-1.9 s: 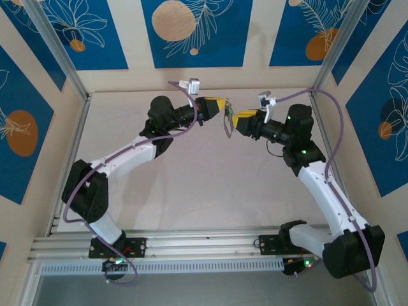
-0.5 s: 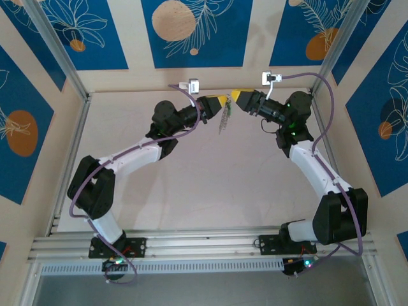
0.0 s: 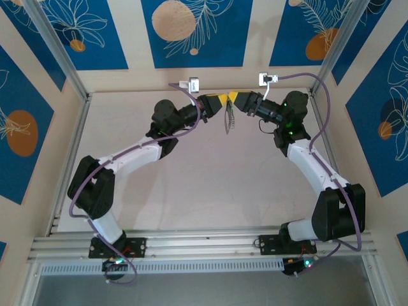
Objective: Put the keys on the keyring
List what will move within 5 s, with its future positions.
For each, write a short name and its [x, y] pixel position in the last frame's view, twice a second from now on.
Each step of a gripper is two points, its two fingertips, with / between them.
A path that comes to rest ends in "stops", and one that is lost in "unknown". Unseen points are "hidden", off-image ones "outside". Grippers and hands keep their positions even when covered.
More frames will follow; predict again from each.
small metal keyring: [228, 96] [228, 96] [228, 98] [228, 100] [228, 103] [227, 105] [226, 106] [226, 106] [226, 105] [228, 103] [229, 103]
metal plate with wire rings: [229, 117] [229, 119] [228, 120] [228, 121] [227, 122] [225, 124] [223, 125] [223, 126] [222, 126] [224, 123] [225, 122]
key with green tag: [230, 108] [230, 108] [231, 110] [231, 111] [232, 113] [231, 117] [230, 118] [229, 118] [229, 117] stops
robot's left gripper: [227, 96]/[227, 96] [228, 97]/[228, 97] [229, 97]/[229, 97] [221, 96]/[224, 98] [219, 93]/[221, 98] [223, 102]/[224, 104] [224, 104]/[225, 106] [225, 105]/[225, 107] [226, 105]/[226, 105] [226, 105]/[226, 105] [228, 103]/[228, 103]
robot's right gripper: [229, 93]/[231, 92] [229, 93]/[229, 93] [231, 94]/[231, 94] [233, 96]/[233, 96] [231, 99]/[231, 99] [228, 103]/[228, 103] [227, 104]/[227, 104] [226, 104]/[226, 104] [227, 103]/[227, 102] [236, 109]/[238, 107] [236, 105]/[238, 103]

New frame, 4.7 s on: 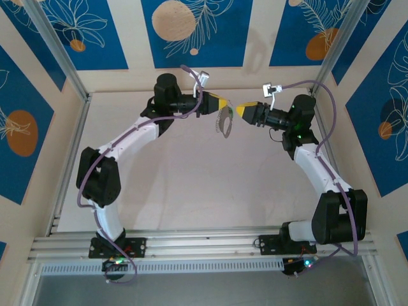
robot's right gripper: [237, 108]/[239, 106] [236, 105]/[237, 103] [233, 107]/[233, 107] [231, 109]/[231, 109] [229, 108]/[229, 108] [227, 106]/[227, 106] [222, 106]/[222, 106] [227, 108]/[227, 108] [245, 103]/[245, 102] [235, 105]/[236, 103] [233, 102]/[233, 100]

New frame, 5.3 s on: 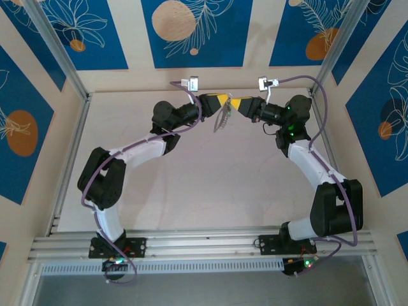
small metal keyring: [229, 96] [229, 96] [230, 97] [231, 98] [232, 99] [231, 99] [231, 97] [233, 91] [231, 86] [225, 89] [222, 91]
metal plate with wire rings: [222, 117] [218, 117] [220, 118] [221, 119] [223, 120] [227, 120] [231, 118] [234, 112] [229, 107] [222, 112] [219, 112]
key with green tag: [228, 110] [225, 110] [227, 110] [229, 110] [231, 110] [232, 110] [233, 109] [237, 103] [235, 97] [228, 101] [225, 103]
robot's left gripper: [228, 97]/[228, 97] [227, 96]/[227, 96] [226, 94]/[226, 94] [227, 95]/[227, 95] [229, 98]/[229, 98] [229, 98]/[229, 98] [229, 97]/[229, 97] [223, 93]/[223, 95] [217, 81]/[216, 85] [221, 87]/[220, 89] [221, 89]/[221, 91]
robot's right gripper: [231, 101]/[231, 101] [228, 102]/[228, 102] [226, 101]/[226, 101] [229, 101]/[230, 101] [241, 101]/[242, 100] [234, 97]/[235, 97] [231, 96]/[231, 96] [235, 91]/[235, 91] [233, 82]/[233, 82] [225, 90]/[225, 90] [224, 90]/[224, 90]

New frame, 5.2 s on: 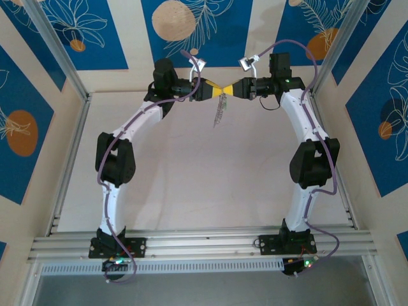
metal plate with wire rings: [219, 112] [219, 111] [223, 113] [222, 112] [222, 110] [223, 112] [221, 111] [217, 111] [211, 109] [223, 112] [224, 112]
robot's right gripper: [223, 91]/[223, 91] [222, 90]/[222, 90] [224, 89]/[224, 88] [239, 96]/[241, 96] [234, 92]/[236, 91] [228, 92]/[229, 91] [227, 93]/[227, 93] [225, 95]/[225, 95] [218, 97]/[218, 97] [224, 99]/[224, 99] [237, 102]/[238, 101]

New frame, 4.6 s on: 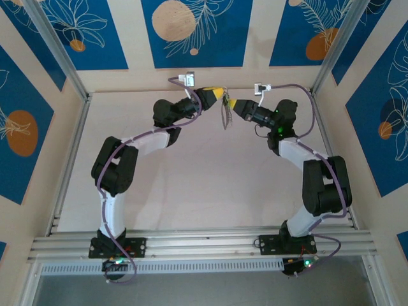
small metal keyring: [225, 90] [225, 90] [226, 90] [226, 90] [227, 90] [227, 89] [227, 89] [227, 90] [230, 94] [224, 105] [224, 105]
metal plate with wire rings: [226, 113] [224, 112] [216, 110] [219, 111] [222, 112] [224, 110] [227, 112] [227, 113] [229, 117] [222, 122] [222, 125]
key with green tag: [226, 103] [228, 103] [226, 103] [227, 101] [228, 101] [228, 101] [228, 101] [230, 102] [235, 106] [227, 117] [226, 116]
robot's left gripper: [223, 90]/[223, 90] [224, 90]/[224, 90] [223, 90]/[223, 90] [225, 91]/[225, 91] [225, 91]/[225, 91] [226, 90]/[226, 90] [226, 90]/[226, 90] [224, 88]/[223, 90] [219, 92]/[218, 96] [223, 99]/[223, 103] [226, 100]/[225, 104]
robot's right gripper: [229, 101]/[229, 101] [235, 101]/[237, 101] [223, 94]/[223, 94] [234, 99]/[235, 99] [234, 91]/[236, 90] [230, 88]/[231, 87] [228, 89]/[228, 89] [231, 86]/[231, 85] [233, 93]/[233, 93] [226, 104]/[226, 104] [226, 104]/[226, 104]

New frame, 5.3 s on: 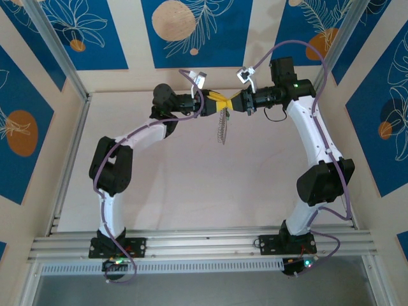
small metal keyring: [224, 105] [227, 104] [228, 103] [229, 102] [233, 104] stops
metal plate with wire rings: [222, 127] [223, 124] [224, 119] [225, 119] [228, 122] [227, 126] [226, 127] [225, 125] [225, 124] [226, 125] [229, 125]
key with green tag: [228, 116] [228, 116] [230, 114] [230, 111] [233, 114] [234, 114] [234, 114] [234, 113] [234, 111] [236, 109] [237, 107]
robot's right gripper: [226, 104]/[226, 104] [227, 103]/[227, 103] [228, 101]/[228, 101] [228, 99]/[229, 98] [242, 93]/[246, 89] [235, 118]/[242, 116] [233, 119]/[241, 116] [231, 117]/[240, 114] [231, 117]/[241, 112] [228, 115]/[237, 110] [233, 112]/[234, 111]

